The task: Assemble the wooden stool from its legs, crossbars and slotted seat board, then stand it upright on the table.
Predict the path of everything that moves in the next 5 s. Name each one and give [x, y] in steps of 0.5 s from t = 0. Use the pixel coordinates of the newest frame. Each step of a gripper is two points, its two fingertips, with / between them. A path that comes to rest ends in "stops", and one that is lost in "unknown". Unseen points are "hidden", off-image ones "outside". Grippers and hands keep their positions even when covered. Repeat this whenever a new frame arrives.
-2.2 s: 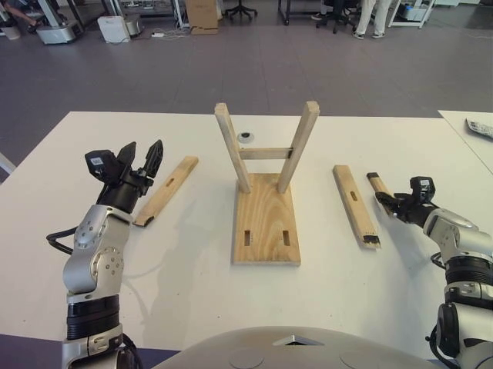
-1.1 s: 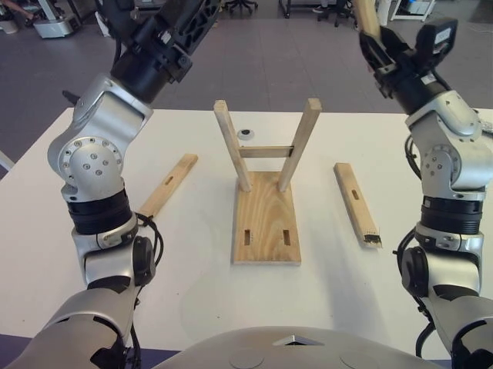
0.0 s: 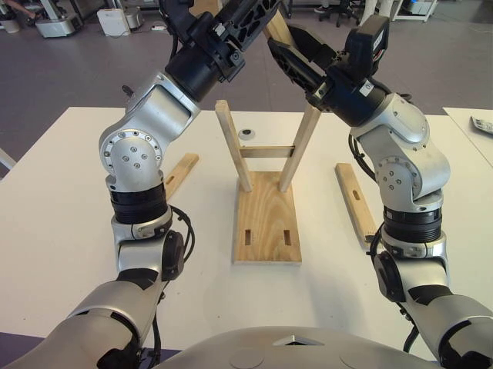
short wooden crossbar: [270, 19] [270, 18] [270, 17] [228, 59] [187, 101] [154, 139] [155, 164] [159, 170] [164, 178] [169, 178] [160, 167]
slotted wooden leg: [166, 190] [166, 190] [166, 190] [166, 190] [166, 190] [166, 190] [162, 191] [168, 196] [176, 202] [175, 202] [173, 192]
left gripper: [260, 0]/[287, 0] [258, 0]/[281, 0] [254, 0]/[273, 0] [215, 39]/[231, 42] [177, 78]/[188, 85] [146, 115]/[154, 124] [149, 144]/[156, 150] [157, 165]/[165, 168] [169, 194]/[177, 194] [162, 210]/[178, 209] [156, 209]/[172, 211]
right gripper: [268, 40]/[290, 25] [268, 41]/[290, 26] [268, 43]/[290, 28] [324, 61]/[350, 52] [380, 79]/[410, 77] [425, 93]/[458, 97] [421, 93]/[455, 96] [422, 93]/[456, 96] [426, 94]/[461, 97] [423, 106]/[457, 110] [424, 106]/[457, 111]

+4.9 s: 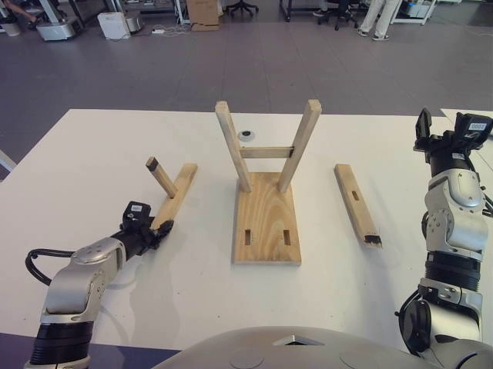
short wooden crossbar: [163, 178] [150, 125] [193, 25] [239, 22] [248, 25] [253, 46] [261, 110] [268, 194] [264, 202] [265, 212] [267, 216]
slotted wooden leg: [174, 202] [169, 152] [230, 61] [297, 61] [309, 64] [312, 79] [315, 127] [315, 191] [309, 196] [311, 205] [315, 209]
left gripper: [157, 218]/[173, 221] [152, 173]/[169, 174] [190, 101]/[207, 108] [226, 111]/[244, 124] [232, 115]/[250, 127] [207, 148]/[217, 157] [192, 180]/[198, 186] [193, 194]/[203, 200] [193, 195]/[202, 201] [191, 195]/[201, 199] [193, 200]/[204, 203]
right gripper: [424, 108]/[459, 113] [421, 96]/[451, 103] [350, 40]/[378, 17] [318, 22]/[350, 0] [319, 14]/[340, 0] [325, 27]/[336, 19] [319, 82]/[324, 85] [306, 157]/[307, 175] [297, 164]/[299, 183] [299, 180]/[303, 201] [314, 191]/[322, 207]

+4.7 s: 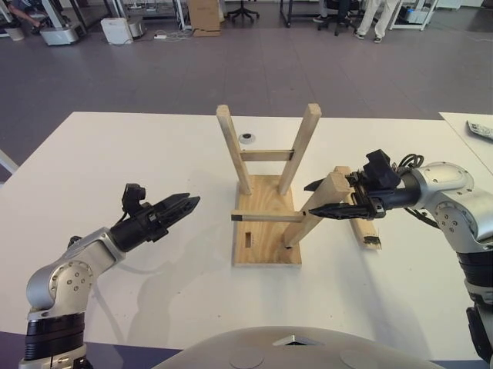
slotted wooden leg: [357, 204] [357, 204] [357, 204] [356, 199] [339, 167] [298, 97] [270, 59] [263, 67] [202, 64] [155, 122] [168, 177]
left gripper: [190, 194]/[200, 198] [194, 205]/[206, 207] [198, 215]/[212, 217] [183, 207]/[200, 207] [177, 159]/[197, 158] [191, 60]/[214, 59] [202, 0]/[225, 0] [206, 0]/[227, 0] [149, 0]/[170, 0] [133, 83]/[145, 95] [172, 151]/[174, 173]
right gripper: [303, 188]/[308, 211] [322, 193]/[332, 203] [340, 197]/[356, 195] [349, 205]/[367, 202] [341, 188]/[359, 183] [311, 132]/[328, 120] [292, 103]/[307, 85] [290, 113]/[303, 93] [339, 67]/[346, 55] [363, 111]/[372, 107] [338, 188]/[349, 182]

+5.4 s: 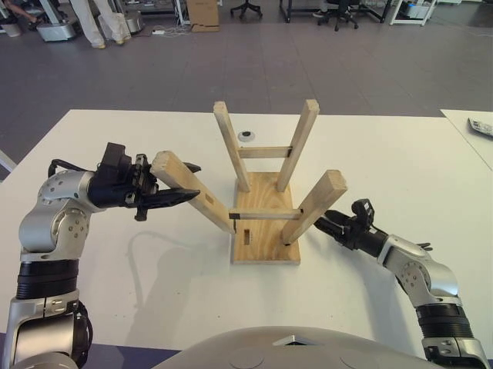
short wooden crossbar: [266, 214] [266, 214] [277, 211] [278, 211] [280, 214] [269, 211] [295, 209] [295, 212] [299, 209] [305, 198] [305, 191]
slotted wooden leg: [314, 208] [315, 208] [324, 204] [326, 202] [330, 208] [317, 204] [340, 197] [340, 197] [342, 194] [344, 185] [344, 178]
slotted wooden leg: [194, 193] [209, 203] [225, 204] [233, 206] [239, 209] [225, 204] [254, 208] [253, 209] [259, 207] [268, 199] [269, 192]
wooden seat board with two pre-fitted legs: [266, 197] [266, 197] [272, 195] [273, 195] [274, 195] [267, 193] [278, 193] [277, 193] [278, 192] [280, 185] [281, 179]
left gripper: [201, 168]/[200, 192] [216, 179]/[215, 202] [231, 182]/[232, 203] [243, 187]/[244, 209] [251, 196]/[256, 218] [233, 244]/[239, 263] [175, 191]/[193, 211] [227, 167]/[249, 191] [264, 146]/[290, 173] [268, 132]/[297, 159] [263, 118]/[293, 140]
right gripper: [313, 221]/[321, 211] [310, 221]/[319, 210] [307, 226]/[315, 214] [303, 230]/[311, 217] [303, 231]/[312, 218] [294, 228]/[303, 216] [323, 209]/[331, 198] [322, 151]/[328, 143] [321, 97]/[331, 90] [298, 84]/[323, 64] [279, 98]/[316, 66]

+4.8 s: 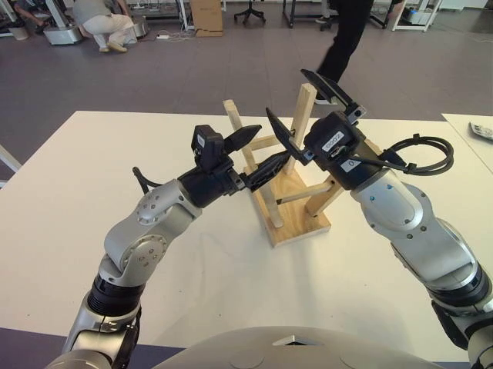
short wooden crossbar: [304, 193] [307, 189] [307, 188] [307, 188] [290, 193] [278, 197] [282, 200] [288, 204] [288, 204] [290, 205] [300, 228]
slotted wooden leg: [344, 179] [346, 175] [346, 175] [346, 175] [332, 184] [322, 191] [325, 195] [332, 198] [332, 198] [334, 198] [337, 206]
slotted wooden leg: [267, 194] [271, 191] [271, 190] [271, 190] [251, 190] [237, 191] [240, 193] [246, 195] [246, 195] [249, 198] [269, 244]
wooden seat board with two pre-fitted legs: [280, 180] [282, 177] [282, 176] [282, 176] [277, 179] [273, 181] [277, 184] [281, 186] [281, 186] [281, 188] [270, 210]
left gripper: [262, 126]/[292, 151] [264, 106]/[295, 123] [233, 61]/[268, 65] [192, 83]/[236, 87] [173, 114]/[221, 121] [166, 136]/[211, 144] [191, 160]/[227, 175] [187, 164]/[222, 179] [170, 176]/[204, 188] [160, 183]/[193, 194] [155, 186]/[187, 200]
right gripper: [267, 108]/[301, 70] [299, 83]/[338, 59] [284, 138]/[309, 113] [341, 123]/[373, 105] [354, 113]/[391, 99] [346, 133]/[383, 121] [346, 148]/[382, 137] [338, 173]/[367, 162] [314, 205]/[333, 189] [299, 224]/[313, 209] [304, 239]/[309, 223]

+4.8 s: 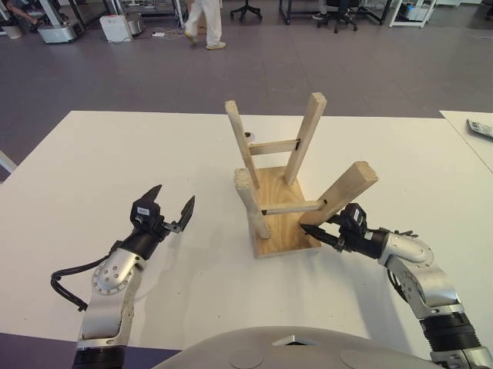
short wooden crossbar: [293, 207] [311, 259] [312, 234] [312, 209] [313, 194] [318, 189] [312, 169] [303, 163] [301, 167] [301, 167] [301, 158]
slotted wooden leg: [337, 198] [337, 220] [336, 220] [334, 220] [333, 221] [336, 212] [331, 169] [314, 154] [307, 162] [307, 162] [307, 157]
slotted wooden leg: [253, 203] [293, 304] [266, 276] [238, 247] [222, 230] [226, 216] [237, 163] [233, 150] [226, 161] [226, 161] [228, 158]
wooden seat board with two pre-fitted legs: [280, 190] [253, 241] [259, 229] [265, 217] [269, 209] [274, 204] [275, 193] [270, 200] [268, 209] [268, 209] [269, 186]
left gripper: [162, 184]/[194, 195] [144, 189]/[176, 206] [160, 206]/[183, 218] [177, 222]/[190, 229] [195, 240]/[199, 242] [210, 242]/[213, 244] [216, 214]/[218, 216] [204, 203]/[207, 207] [196, 216]/[202, 231] [208, 221]/[217, 241] [217, 193]/[226, 207]
right gripper: [300, 224]/[313, 213] [311, 261]/[303, 239] [319, 251]/[315, 237] [328, 241]/[328, 234] [330, 239]/[331, 237] [331, 242]/[333, 239] [341, 225]/[343, 220] [342, 216]/[342, 210] [334, 235]/[337, 220] [319, 243]/[328, 225] [314, 208]/[323, 198]

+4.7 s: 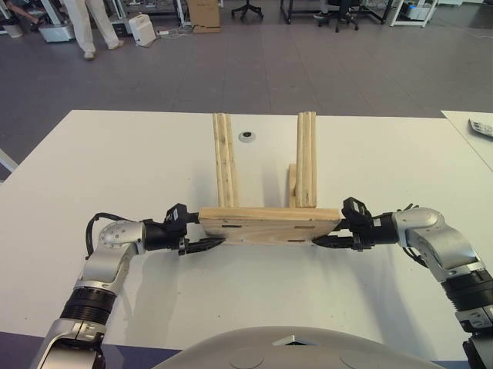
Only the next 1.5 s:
short wooden crossbar: [301, 167] [301, 152] [300, 138] [300, 123]
slotted wooden leg: [307, 162] [307, 154] [307, 146] [307, 138]
slotted wooden leg: [226, 161] [230, 155] [233, 149] [236, 142]
wooden seat board with two pre-fitted legs: [268, 209] [269, 171] [271, 132] [272, 94]
left gripper: [216, 220]/[226, 239] [219, 176]/[227, 186] [221, 131]/[228, 132] [224, 87]/[229, 79]
right gripper: [312, 241]/[322, 225] [315, 187]/[324, 179] [319, 134]/[325, 134] [322, 80]/[327, 88]

